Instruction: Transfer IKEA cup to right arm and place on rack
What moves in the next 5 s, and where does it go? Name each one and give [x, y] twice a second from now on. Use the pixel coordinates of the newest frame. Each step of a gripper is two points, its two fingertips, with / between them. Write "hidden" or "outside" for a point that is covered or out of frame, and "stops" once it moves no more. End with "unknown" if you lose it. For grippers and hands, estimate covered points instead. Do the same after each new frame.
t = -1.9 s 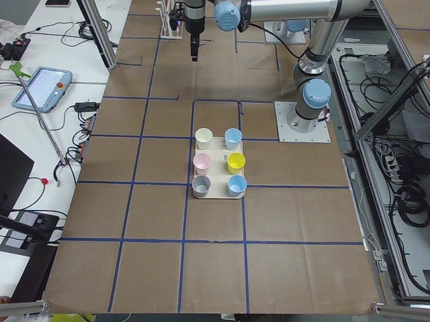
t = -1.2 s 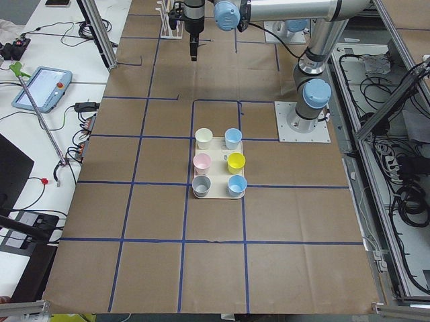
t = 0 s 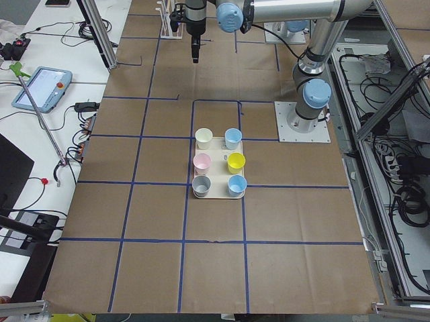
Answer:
cream cup: [204, 138] [204, 138] [204, 138] [204, 138] [204, 138] [204, 138] [204, 138] [203, 138] [198, 136] [187, 129] [166, 111]
robot's left gripper: [196, 63]/[197, 50] [196, 80]/[197, 65] [206, 106]/[206, 90] [203, 121]/[203, 105] [202, 131]/[202, 115] [203, 135]/[203, 120] [205, 138]/[205, 125] [205, 134]/[205, 131] [203, 132]/[203, 132] [190, 123]/[190, 122] [171, 108]/[171, 108]

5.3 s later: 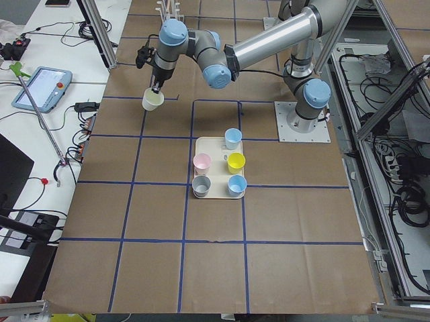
cream cup: [153, 99] [142, 81] [142, 63] [150, 46] [154, 43] [158, 41] [161, 38] [165, 39] [167, 38] stops
robot's left gripper: [156, 92]/[157, 92] [143, 76]/[143, 75] [152, 59]/[152, 59] [159, 44]/[159, 44] [163, 36]/[163, 36] [168, 35]/[168, 34] [170, 35]/[170, 35] [174, 36]/[174, 36] [175, 36]/[175, 35] [177, 33]/[177, 33] [177, 33]/[177, 32]
robot's right gripper: [216, 1]/outside outside outside outside outside outside/[184, 10] [173, 10]/[182, 23] [170, 14]/[179, 26] [166, 14]/[174, 27] [162, 22]/[171, 35] [161, 24]/[170, 38]

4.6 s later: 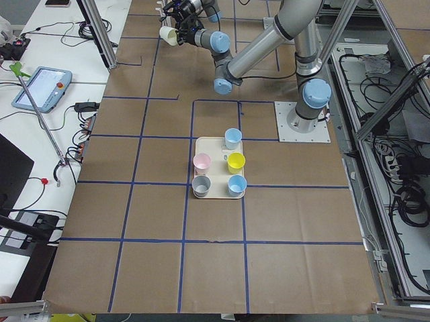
cream cup: [169, 36] [169, 36] [169, 36] [169, 36] [169, 36] [169, 35] [169, 35] [168, 30] [166, 20] [163, 9] hidden
robot's left gripper: [177, 33]/[177, 32] [177, 33]/[177, 32] [177, 33]/[177, 32] [177, 33]/[177, 32] [177, 33]/[177, 32] [177, 32]/[177, 32] [174, 33]/[179, 29] [173, 38]/[184, 26] [177, 51]/[186, 37] [170, 71]/[175, 55] [166, 86]/[166, 69]
robot's right gripper: [161, 23]/[170, 37] [161, 25]/[170, 38] [161, 27]/[171, 41] [161, 30]/[170, 43] [162, 31]/[170, 43] [162, 32]/[169, 42] [162, 32]/[169, 42] [162, 31]/[169, 42] [159, 26]/[166, 36] [155, 6]/[161, 17] outside

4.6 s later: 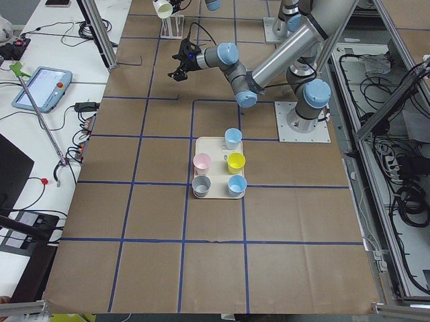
cream cup: [163, 7] hidden hidden hidden [158, 1] [158, 2] [157, 4] [157, 6] [159, 17] stops
robot's left gripper: [169, 75]/[173, 59] [165, 87]/[166, 69] [170, 74]/[166, 58] [191, 56]/[187, 42] [202, 55]/[200, 42] [206, 63]/[204, 50] [218, 85]/[217, 71] [230, 100]/[230, 85] [227, 113]/[230, 98] [222, 125]/[226, 110] [227, 136]/[228, 121]
robot's right gripper: [155, 2]/[160, 13] outside outside outside outside outside [150, 1]/outside [151, 5]/[153, 1] [151, 6]/[154, 1] [151, 5]/outside outside

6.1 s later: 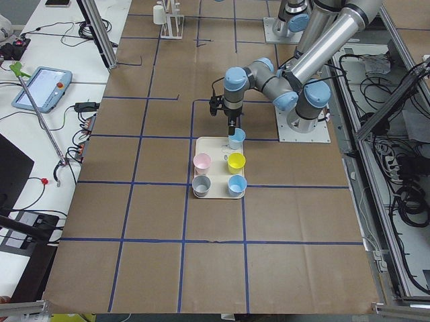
light blue cup: [236, 138] [236, 138] [236, 137] [236, 137] [236, 137] [231, 134] [212, 119] [181, 102] [161, 77] [152, 57] [157, 47]
robot's left gripper: [232, 134]/[232, 119] [237, 134]/[237, 118] [237, 132]/[237, 121] [237, 128]/[237, 127] [238, 132]/[238, 131] [234, 126]/[234, 125] [214, 109]/[214, 109] [179, 90]/[179, 90] [162, 60]/[162, 60] [155, 54]/[155, 54] [159, 35]/[159, 34]
robot's right gripper: outside outside/[170, 3] [167, 3]/[172, 19] [167, 5]/[172, 21] [167, 5]/[172, 21] [167, 5]/[172, 21] [166, 7]/[172, 23] [166, 9]/[172, 24] [168, 10]/[174, 25] [171, 7]/[179, 22] [171, 6]/[179, 21]

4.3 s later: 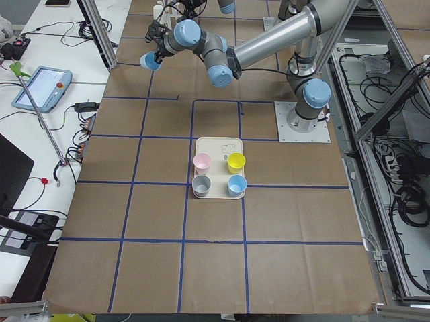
light blue cup: [150, 61] [155, 51] [160, 41] [165, 31] [167, 28] [168, 27] stops
robot's left gripper: [157, 55]/[157, 54] [155, 45]/[155, 45] [167, 30]/[167, 30] [175, 27]/[175, 27] [177, 25]/[177, 25] [177, 25]/[177, 25] [177, 25]/[178, 25] [178, 25]/[178, 24] [178, 24]/[178, 24] [178, 24]/[179, 24] [176, 25]/[181, 21]
robot's right gripper: [170, 8]/[177, 23] [171, 6]/[179, 21] [172, 7]/[179, 22] [172, 8]/[180, 23] [169, 9]/[177, 23] [167, 13]/[176, 27] [163, 17]/[172, 31] [162, 19]/[171, 32] [160, 20]/[169, 34] [160, 23]/[168, 33] [162, 25]/[169, 34]

